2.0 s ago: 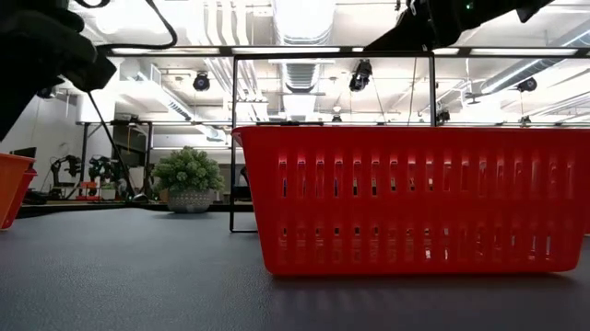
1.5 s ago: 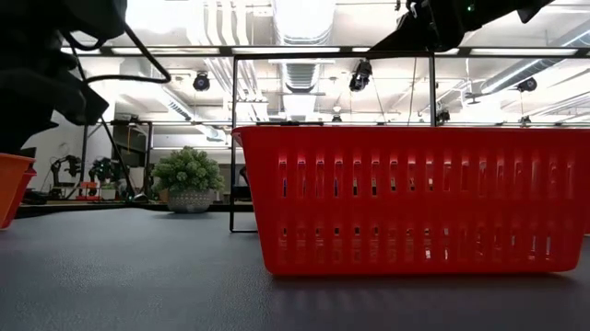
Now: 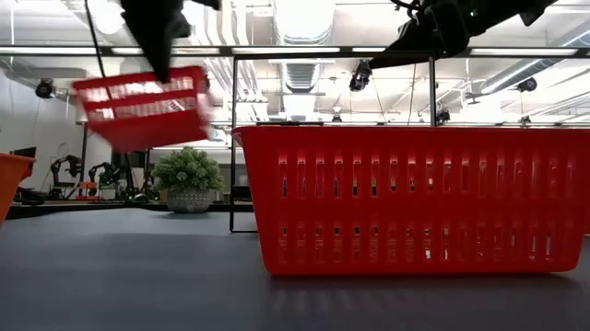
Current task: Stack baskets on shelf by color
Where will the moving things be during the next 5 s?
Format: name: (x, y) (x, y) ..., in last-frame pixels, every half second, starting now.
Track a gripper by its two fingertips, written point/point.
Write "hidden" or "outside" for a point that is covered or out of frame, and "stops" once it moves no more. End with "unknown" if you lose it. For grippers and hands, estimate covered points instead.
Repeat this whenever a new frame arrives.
red plastic basket: (144, 109) (250, 130) (276, 143) (281, 168) hidden hidden hidden hidden hidden hidden hidden
robot's left gripper: (164, 80)/(164, 80) (257, 105)/(257, 105) (286, 115)/(285, 115) (255, 102)/(252, 102) (211, 131)/(210, 132) (254, 133)/(254, 133) (255, 131)/(255, 131) (254, 113)/(253, 113) (245, 103)/(245, 103) (242, 93)/(242, 93) (234, 110)/(234, 110)
robot's right gripper: (369, 64)/(368, 64) (370, 66)/(370, 66) (371, 68)/(371, 68) (372, 71)/(372, 71) (372, 71)/(372, 71) (372, 71)/(372, 71) (377, 79)/(377, 79) (401, 103)/(401, 103) (403, 107)/(403, 107) (381, 159)/(381, 159) (380, 152)/(380, 152)

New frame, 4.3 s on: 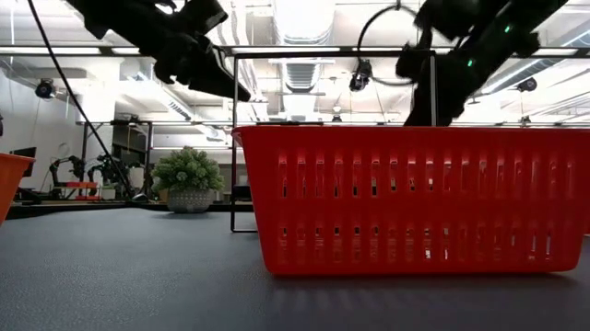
robot's left gripper: (244, 93)/(244, 93) (241, 95)/(241, 95) (228, 138)/(228, 138) (256, 153)/(256, 153) (252, 162)/(252, 163) (265, 150)/(265, 150) (263, 153)/(263, 153) (261, 156)/(261, 156) (263, 155)/(263, 155) (264, 153)/(264, 152) (251, 130)/(251, 130)
robot's right gripper: (394, 143)/(394, 143) (368, 155)/(368, 155) (389, 154)/(389, 154) (375, 147)/(375, 147) (385, 160)/(385, 160) (367, 158)/(367, 158) (366, 158)/(366, 158) (373, 159)/(373, 159) (370, 155)/(370, 155) (363, 147)/(363, 147) (390, 112)/(390, 112)

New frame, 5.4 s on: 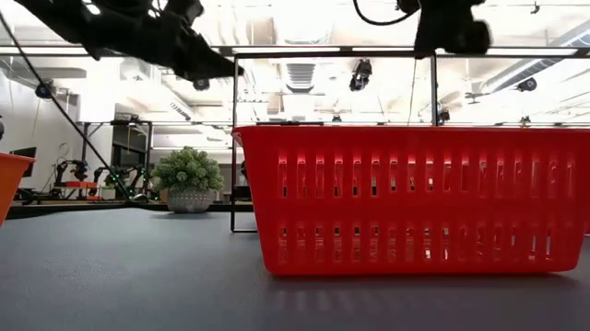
red plastic basket: hidden hidden hidden hidden hidden hidden hidden hidden (369, 108) (316, 113) (314, 128)
robot's left gripper: (237, 70)/(237, 70) (217, 64)/(217, 63) (217, 65)/(217, 65) (216, 71)/(216, 71) (215, 77)/(214, 77) stops
robot's right gripper: (417, 57)/(417, 57) (542, 89)/(543, 91) (462, 123)/(483, 123) (473, 126)/(495, 129) (465, 142)/(485, 157) (486, 173)/(503, 176) (502, 189)/(509, 188) (492, 134)/(492, 134) (406, 95)/(406, 95) (348, 108)/(348, 109) (355, 119)/(355, 119)

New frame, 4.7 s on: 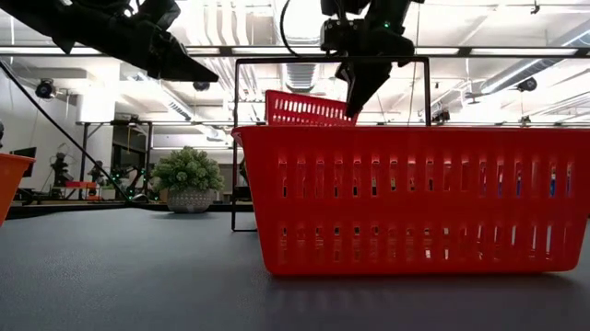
red plastic basket: (312, 120) (315, 134) hidden hidden hidden hidden hidden hidden hidden hidden hidden
robot's left gripper: (213, 77)/(213, 77) (213, 77)/(213, 77) (213, 78)/(213, 77) (213, 81)/(213, 81) (227, 126)/(227, 126) (256, 151)/(255, 151) (256, 152)/(256, 152) (238, 128)/(238, 128) (211, 96)/(211, 96) (203, 88)/(203, 88) (204, 86)/(203, 86)
robot's right gripper: (349, 116)/(349, 116) (355, 127)/(355, 127) (355, 131)/(353, 131) (371, 89)/(370, 91) (396, 135)/(396, 135) (375, 162)/(375, 162) (368, 158)/(368, 158) (396, 143)/(396, 143) (405, 167)/(414, 167) (401, 190)/(416, 188) (402, 192)/(412, 191)

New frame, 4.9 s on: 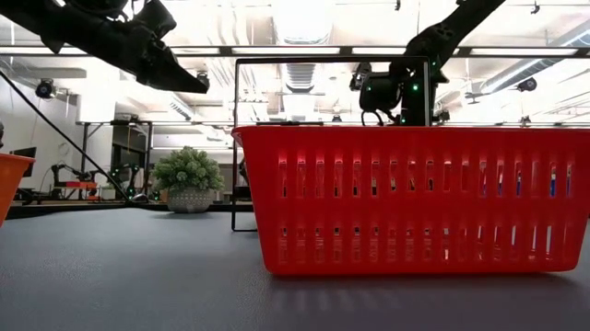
orange plastic basket: hidden hidden (422, 101) (432, 54) (430, 54) (412, 78) (392, 102) (384, 112) hidden hidden hidden
robot's right gripper: (400, 190)/(414, 189) (404, 178)/(404, 178) (413, 83)/(413, 83) (442, 38)/(442, 38) (441, 35)/(441, 35) (421, 51)/(421, 51) (409, 86)/(409, 86) (401, 95)/(400, 95) (385, 68)/(379, 74) (460, 109)/(459, 109) (427, 136)/(427, 136)

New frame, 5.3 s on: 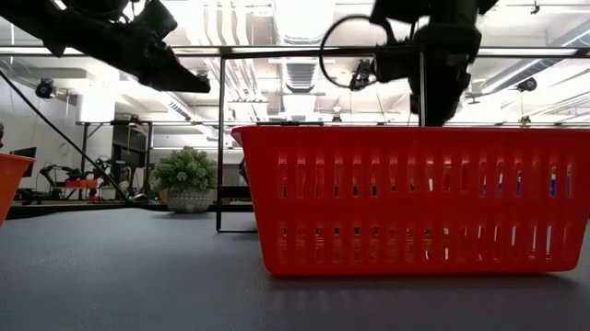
orange plastic basket: (5, 188) (5, 188) (5, 188) (5, 188) (5, 188) (5, 188) (5, 188) (5, 188) (7, 181) (18, 147) (30, 112)
black metal shelf: (321, 141) (303, 140) stops
robot's left gripper: (205, 88)/(205, 88) (190, 134)/(189, 134) (206, 148)/(205, 148) (228, 140)/(228, 139) (235, 136)/(235, 136) (164, 76)/(164, 75) outside outside outside outside outside
robot's right gripper: (423, 143)/(423, 143) (391, 140)/(391, 140) (371, 137)/(371, 137) (382, 138)/(382, 138) (387, 134)/(387, 134) (387, 80)/(387, 80) (370, 52)/(370, 52) (370, 53)/(370, 53) (371, 51)/(371, 51) (371, 52)/(371, 52) (362, 24)/(361, 25)

